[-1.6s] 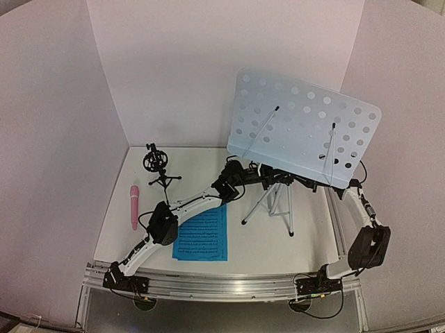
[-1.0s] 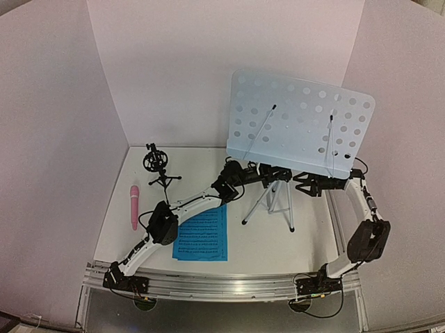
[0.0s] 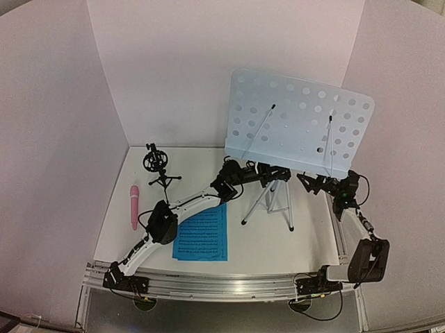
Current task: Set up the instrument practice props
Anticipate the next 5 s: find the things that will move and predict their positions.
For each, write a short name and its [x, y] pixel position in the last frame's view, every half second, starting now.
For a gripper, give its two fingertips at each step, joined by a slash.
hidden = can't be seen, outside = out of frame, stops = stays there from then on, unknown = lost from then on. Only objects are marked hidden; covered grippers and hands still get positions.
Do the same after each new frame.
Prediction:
right gripper: [297, 176]/[298, 173] [292, 179]/[295, 171] [288, 181]/[293, 169] [286, 180]/[290, 168] [285, 177]/[288, 167] [285, 175]/[287, 167] [285, 175]/[287, 169] [286, 180]/[288, 175] [285, 189]/[289, 182] [297, 181]/[300, 174] [296, 171]/[298, 166]

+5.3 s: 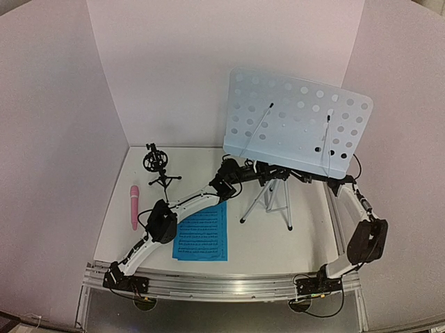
right gripper: [288, 171]/[289, 167] [286, 173]/[288, 169] [286, 173]/[288, 169] [288, 177]/[289, 172] [293, 178]/[296, 172] [308, 168]/[311, 162] [305, 173]/[307, 169] [299, 178]/[302, 174] [290, 178]/[294, 169] [287, 178]/[290, 169] [286, 177]/[289, 169]

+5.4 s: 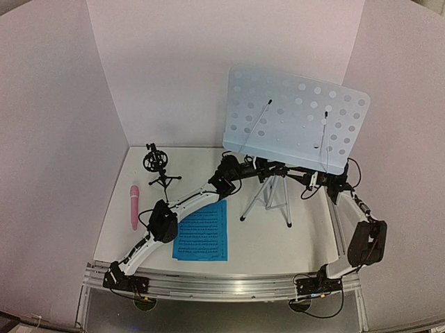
left gripper: [289, 170]/[285, 164] [289, 170]/[285, 165] [289, 171]/[286, 165] [290, 171]/[287, 165] [290, 171]/[287, 166] [291, 171]/[287, 165] [291, 170]/[287, 165] [291, 170]/[285, 164] [285, 181]/[277, 167] [263, 198]/[256, 177] [225, 204]/[219, 189]
right gripper: [286, 175]/[287, 167] [287, 173]/[288, 167] [287, 172]/[288, 166] [287, 171]/[288, 167] [287, 175]/[287, 171] [287, 182]/[287, 179] [289, 188]/[291, 182] [291, 193]/[294, 187] [293, 196]/[298, 189] [292, 203]/[297, 198] [269, 220]/[272, 216]

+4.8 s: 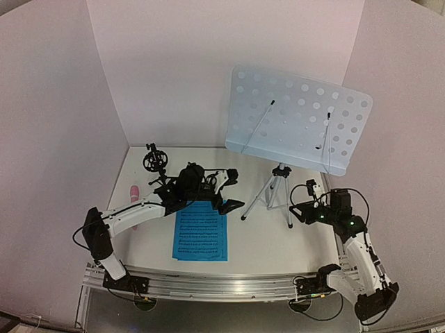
blue sheet music page: [200, 230] [200, 230] [200, 229] [200, 229] [200, 229] [198, 229] [194, 218] [187, 202] [188, 201] stops
left gripper: [245, 204]/[238, 182] [203, 205]/[198, 197] [189, 212]/[186, 208] [186, 221]/[183, 218] [182, 231]/[180, 228] [179, 233]/[177, 230] [178, 220]/[176, 218] [172, 211]/[171, 210] [166, 211]/[164, 210] stops
right gripper: [289, 209]/[293, 206] [245, 233]/[248, 227] [228, 237]/[230, 231] [221, 234]/[222, 228] [214, 230]/[214, 226] [212, 231]/[212, 226] [210, 227]/[210, 222] [203, 217]/[209, 212] [201, 210]/[209, 206] [199, 206]/[205, 204] [201, 206]/[204, 204]

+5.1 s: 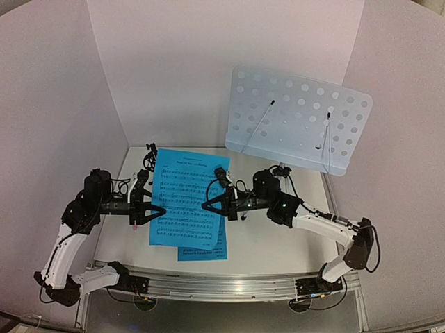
light blue music stand: [293, 126] [293, 126] [293, 126] [293, 126] [293, 126] [293, 126] [293, 126] [293, 126] [291, 126] [287, 123] [285, 122]
blue sheet music page: [189, 198] [199, 186] [205, 165] [205, 111] [201, 108] [198, 105] [199, 123] [196, 114] [203, 110] [220, 114] [235, 119]
left gripper: [166, 212]/[164, 210] [175, 194]/[173, 193] [179, 175]/[177, 174] [182, 129]/[180, 127] [182, 117]/[180, 115] [183, 105]/[181, 104] [177, 101]/[175, 100] [176, 94]/[174, 92] [177, 93]/[175, 92] [196, 101]/[194, 99] [213, 109]/[210, 107]
right gripper: [202, 206]/[204, 204] [211, 200]/[214, 198] [219, 188]/[223, 186] [253, 145]/[268, 139] [252, 140]/[263, 136] [252, 134]/[258, 132] [252, 132]/[255, 131] [250, 131]/[254, 130] [248, 131]/[252, 130] [247, 133]/[250, 132] [246, 134]/[250, 133]

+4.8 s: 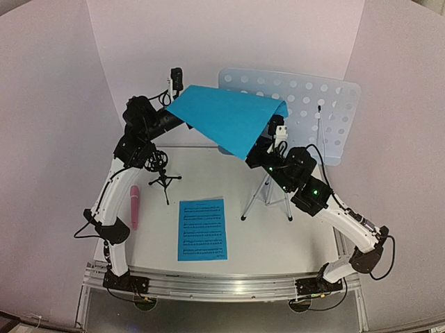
light blue music stand: [285, 122] [286, 121] [288, 124] [292, 127] [294, 130] stops
blue sheet music page: [230, 117] [241, 123] [255, 124] [257, 110] [259, 109] [260, 111] [259, 110] stops
left gripper: [207, 105]/[204, 103] [219, 113]/[217, 111] [229, 118]/[227, 116] [233, 117]/[231, 115] [235, 119]/[233, 117] [237, 122]/[235, 120] [237, 121]/[232, 116] [235, 117]/[227, 106] [231, 118]/[225, 110] [226, 120]/[223, 113] [225, 120]/[223, 116]

